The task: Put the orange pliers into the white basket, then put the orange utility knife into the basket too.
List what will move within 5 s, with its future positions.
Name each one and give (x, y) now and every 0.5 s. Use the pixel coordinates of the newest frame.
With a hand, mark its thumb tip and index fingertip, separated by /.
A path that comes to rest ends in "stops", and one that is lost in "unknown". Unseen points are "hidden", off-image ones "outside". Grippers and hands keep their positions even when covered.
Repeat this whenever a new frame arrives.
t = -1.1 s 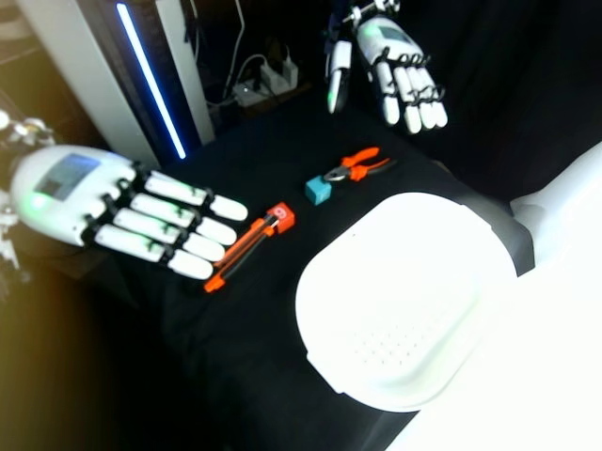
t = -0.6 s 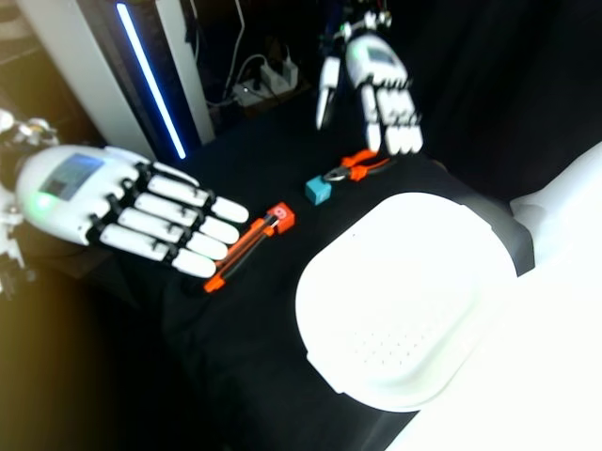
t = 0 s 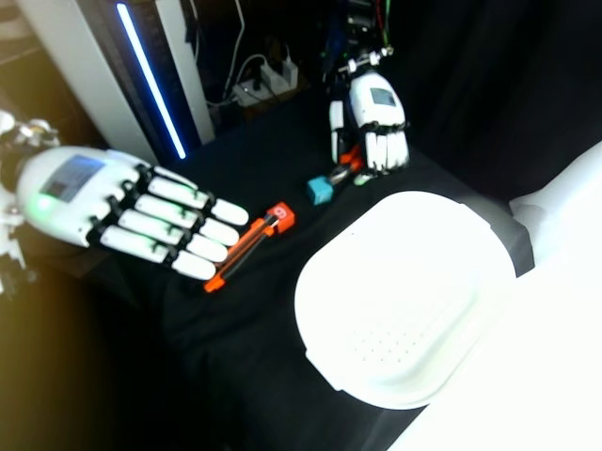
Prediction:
orange pliers: (357, 162) (376, 129) (389, 173) (385, 229) (381, 260) (379, 278) stops
orange and black utility knife: (241, 254) (241, 254) (241, 254) (241, 254) (241, 254) (241, 254) (241, 254) (233, 237) (213, 195) (265, 192) (340, 240)
left robot hand: (195, 188)/(245, 218) (197, 186)/(247, 215) (198, 187)/(247, 218) (200, 191)/(250, 222) (203, 196)/(255, 224) (210, 205)/(261, 229) (222, 221)/(271, 240) (226, 215)/(270, 234) (218, 179)/(255, 203) (306, 162)/(356, 186) (363, 216)/(399, 228)
right robot hand: (336, 159)/(371, 171) (356, 145)/(388, 145) (367, 180)/(401, 203) (362, 198)/(405, 239) (360, 183)/(417, 220) (363, 160)/(423, 189) (373, 124)/(423, 142) (379, 101)/(422, 116) (377, 98)/(420, 125) (373, 101)/(421, 124) (373, 103)/(418, 125)

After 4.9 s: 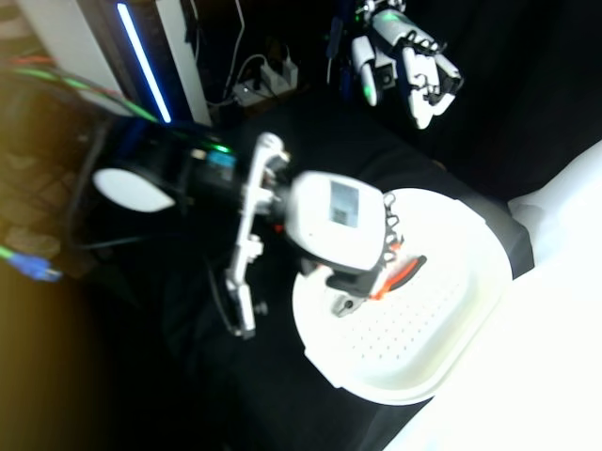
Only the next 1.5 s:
orange and black utility knife: (339, 235) (347, 262) (349, 268) (349, 268)
left robot hand: (357, 218)/(388, 228) (386, 207)/(442, 228) (325, 176)/(391, 190) (230, 136)/(307, 143)
right robot hand: (373, 102)/(420, 126) (374, 106)/(410, 122) (377, 102)/(418, 113) (379, 91)/(434, 102)

